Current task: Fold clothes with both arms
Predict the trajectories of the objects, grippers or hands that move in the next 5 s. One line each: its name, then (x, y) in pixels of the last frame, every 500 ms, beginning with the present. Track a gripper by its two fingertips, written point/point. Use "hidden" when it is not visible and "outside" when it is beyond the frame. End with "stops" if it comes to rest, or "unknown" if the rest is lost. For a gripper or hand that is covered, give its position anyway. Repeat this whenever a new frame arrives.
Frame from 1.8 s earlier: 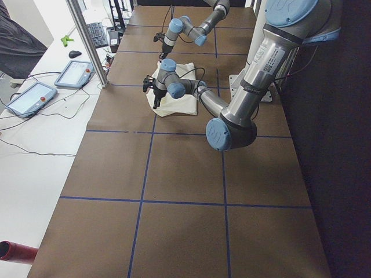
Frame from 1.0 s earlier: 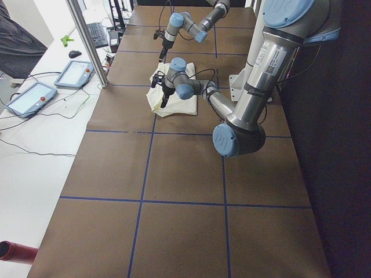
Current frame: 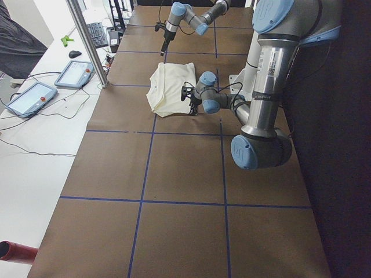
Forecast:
cream shirt: (172, 89) (172, 89) (172, 89) (166, 94) (158, 99) (151, 103) (149, 105) (147, 106) (148, 105) (152, 103) (156, 101)
robot's left gripper: (190, 115)/(190, 106) (194, 114)/(194, 107) (195, 112)/(195, 111) (181, 116)/(181, 116) (144, 124)/(144, 124) (120, 124)/(120, 123) (114, 122)/(118, 117) (119, 123)/(126, 112) stops
robot's right gripper: (162, 56)/(164, 50) (162, 56)/(164, 50) (162, 56)/(165, 50) (162, 56)/(165, 50) (162, 56)/(165, 50) (161, 56)/(164, 50) (163, 61)/(166, 56) (160, 76)/(164, 71) (161, 86)/(164, 82) (161, 89)/(163, 85) (163, 85)/(163, 85)

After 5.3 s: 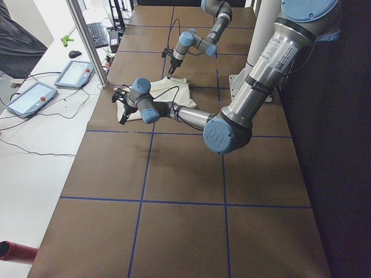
cream shirt: (158, 100) (169, 89) (173, 85) stops
robot's left gripper: (122, 124)/(129, 112) (123, 123)/(129, 112) (124, 120)/(130, 109) (136, 113)/(142, 102) (142, 111)/(148, 99) (143, 112)/(149, 100) (143, 112)/(149, 100) (144, 112)/(150, 100) (145, 112)/(151, 100) stops
robot's right gripper: (168, 79)/(168, 79) (184, 70)/(184, 70) (191, 69)/(191, 67) (193, 69)/(193, 62) (202, 74)/(199, 67) (205, 75)/(202, 70) (205, 75)/(203, 72) (202, 72)/(202, 72) (199, 69)/(199, 69) (203, 65)/(203, 65) (205, 68)/(204, 65)

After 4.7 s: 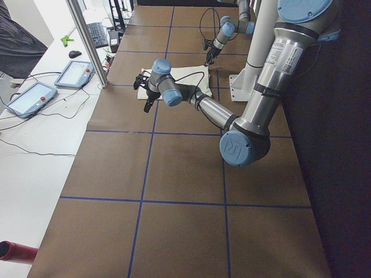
robot's left gripper: (146, 112)/(152, 100) (152, 107)/(156, 95) (181, 95)/(180, 83) (203, 97)/(200, 87) (213, 100)/(210, 92) (213, 99)/(210, 91) (211, 98)/(208, 90) (210, 99)/(207, 92) (210, 99)/(207, 92) (209, 94)/(209, 94) (209, 93)/(209, 93)
robot's right gripper: (205, 66)/(205, 66) (201, 67)/(201, 63) (197, 63)/(197, 59) (194, 60)/(196, 58) (194, 60)/(195, 58) (194, 60)/(195, 58) (193, 60)/(195, 58) (193, 60)/(195, 58) (193, 60)/(195, 58) (193, 61)/(195, 59) (197, 67)/(201, 65)

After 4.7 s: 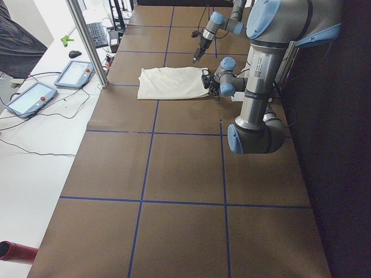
cream shirt: (174, 83) (174, 83) (174, 83) (174, 83) (174, 83) (174, 83) (177, 83) (180, 82) (184, 82) (184, 82) (181, 82)
robot's left gripper: (209, 94)/(209, 93) (209, 93)/(208, 92) (208, 92)/(208, 92) (208, 92)/(208, 92) (208, 92)/(208, 92) (208, 92)/(208, 92) (208, 89)/(208, 88) (213, 72)/(213, 72) (211, 71)/(211, 71) (191, 73)/(191, 73) (177, 77)/(177, 77)
robot's right gripper: (193, 63)/(197, 61) (200, 69)/(206, 67) (204, 73)/(210, 70) (204, 74)/(210, 72) (202, 76)/(208, 73) (203, 75)/(205, 74) (204, 73)/(204, 73) (212, 55)/(212, 55) (209, 55)/(209, 55) (194, 60)/(194, 59) (182, 65)/(182, 65)

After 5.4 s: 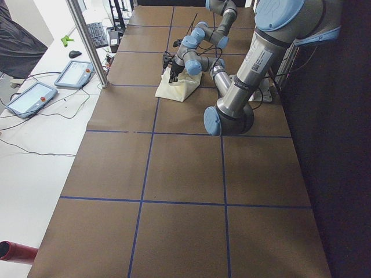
robot's left gripper: (170, 83)/(170, 83) (167, 88)/(167, 88) (168, 88)/(168, 83) (168, 88)/(171, 77) (168, 89)/(171, 78) (168, 89)/(171, 78) (169, 89)/(171, 78) (168, 88)/(174, 77) (172, 88)/(182, 80) (175, 90)/(187, 84) (178, 87)/(189, 81)
robot's right gripper: (176, 69)/(176, 69) (175, 71)/(175, 71) (171, 71)/(175, 68) (178, 73)/(182, 67) (184, 80)/(185, 71) (177, 77)/(178, 68) (164, 68)/(167, 59) (159, 62)/(162, 54) (158, 60)/(160, 53) stops

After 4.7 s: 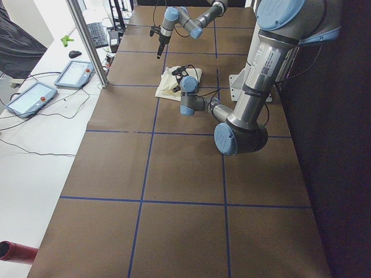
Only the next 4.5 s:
robot's left gripper: (176, 89)/(188, 83) (178, 86)/(189, 81) (177, 87)/(189, 81) (179, 90)/(190, 84) (184, 91)/(196, 85) (189, 91)/(201, 84) (193, 90)/(204, 83) (194, 81)/(203, 70) (188, 79)/(193, 65) (191, 86)/(194, 73)

